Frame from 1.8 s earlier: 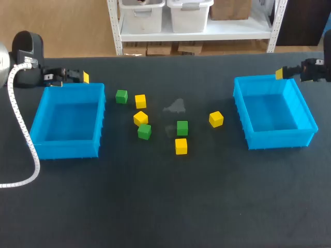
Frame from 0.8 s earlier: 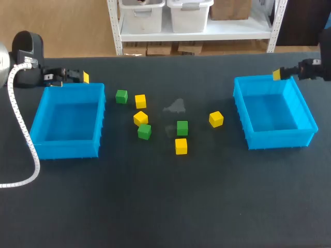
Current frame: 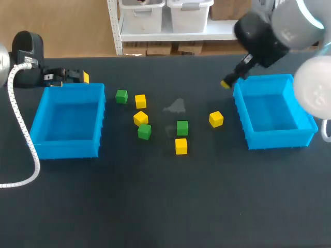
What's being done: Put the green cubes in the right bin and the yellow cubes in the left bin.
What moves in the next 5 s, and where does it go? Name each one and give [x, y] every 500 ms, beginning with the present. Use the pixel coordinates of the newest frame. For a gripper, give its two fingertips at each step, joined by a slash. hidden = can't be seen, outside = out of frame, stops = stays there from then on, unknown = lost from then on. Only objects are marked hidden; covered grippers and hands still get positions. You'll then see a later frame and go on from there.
green cube: [182, 128] [182, 128] [182, 128] [182, 128] [182, 127] [182, 126] [183, 126] hidden hidden hidden [274, 112]
robot's right gripper: [225, 84]/[244, 65] [207, 112]/[213, 85] [193, 123]/[191, 97] [185, 128]/[183, 103] [185, 136]/[183, 111] [186, 138]/[184, 118] [188, 122]/[189, 113] [212, 92]/[215, 83] [253, 90]/[260, 83] [271, 101]/[279, 94] [252, 94]/[270, 70]

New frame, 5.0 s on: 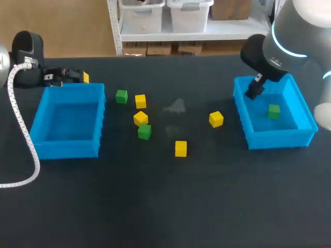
green cube: [144, 132] [144, 132] [144, 132] [144, 132] hidden hidden hidden [205, 72] [243, 74] [262, 89] [268, 104]
robot's right gripper: [252, 94]/[270, 70] [208, 100]/[217, 71] [171, 117]/[179, 90] [147, 128]/[159, 104] [141, 139]/[154, 116] [145, 137]/[153, 123] [155, 113]/[160, 106] [190, 79]/[198, 72] [238, 75]/[247, 70] [274, 100]/[284, 96] [263, 96]/[283, 87]

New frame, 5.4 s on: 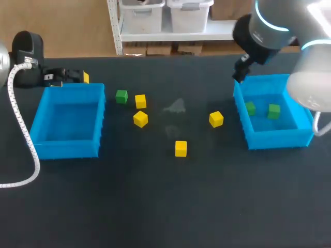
robot's right gripper: [240, 79]/[263, 59] [200, 72]/[213, 47] [167, 79]/[176, 54] [145, 86]/[154, 63] [133, 94]/[142, 72] [127, 97]/[134, 76] [123, 102]/[130, 81] [120, 107]/[128, 87] [122, 102]/[125, 92] [129, 86]/[133, 79] [155, 60]/[160, 53]

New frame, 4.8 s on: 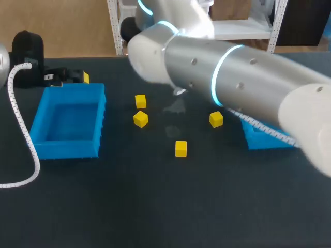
green cube: hidden hidden [239, 45] [268, 66] [287, 85] [281, 97] [278, 101] stops
robot's left gripper: [61, 83]/[86, 81] [61, 83]/[86, 81] [61, 83]/[86, 81] [61, 83]/[86, 81] [61, 83]/[86, 81] [61, 83]/[86, 81] [61, 83]/[86, 81] [61, 83]/[86, 81] [62, 83]/[87, 82] [86, 72]/[109, 79] [114, 74]/[132, 88]
robot's right gripper: [142, 70]/[146, 63] [179, 49]/[185, 42] [225, 45]/[234, 39] [270, 69]/[279, 64] [284, 91]/[294, 87] [280, 90]/[290, 86] [272, 94]/[299, 83] stops

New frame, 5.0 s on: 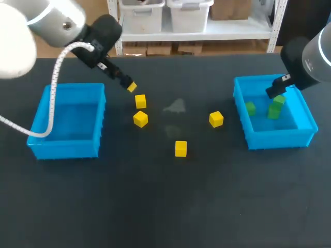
yellow cube: [141, 119] [141, 119] [141, 119] [141, 119] [141, 119] [140, 120] [133, 106] [107, 90] [74, 94] [73, 117] [74, 122]
robot's left gripper: [114, 74]/[132, 88] [126, 87]/[142, 104] [129, 102]/[147, 118] [129, 113]/[147, 129] [130, 114]/[149, 130] [136, 117]/[145, 124] [132, 108]/[139, 113] [105, 84]/[114, 88] [67, 94]/[77, 98] [58, 96]/[84, 105] [89, 73]/[113, 87]

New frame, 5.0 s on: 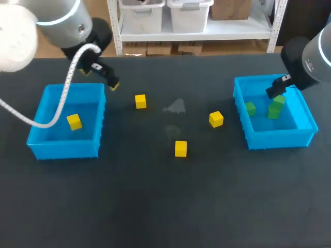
yellow cube: [141, 101] [141, 101] [141, 101] [141, 101] [141, 101] [141, 101] [141, 101] [140, 102] [131, 95] [93, 83] [69, 98]
robot's left gripper: [89, 73]/[113, 87] [125, 79]/[145, 96] [125, 81]/[145, 98] [129, 93]/[148, 110] [131, 93]/[150, 109] [133, 93]/[151, 109] [134, 94]/[151, 111] [139, 101]/[145, 108] [130, 95]/[137, 101] [91, 80]/[100, 84] [62, 98]/[71, 102]

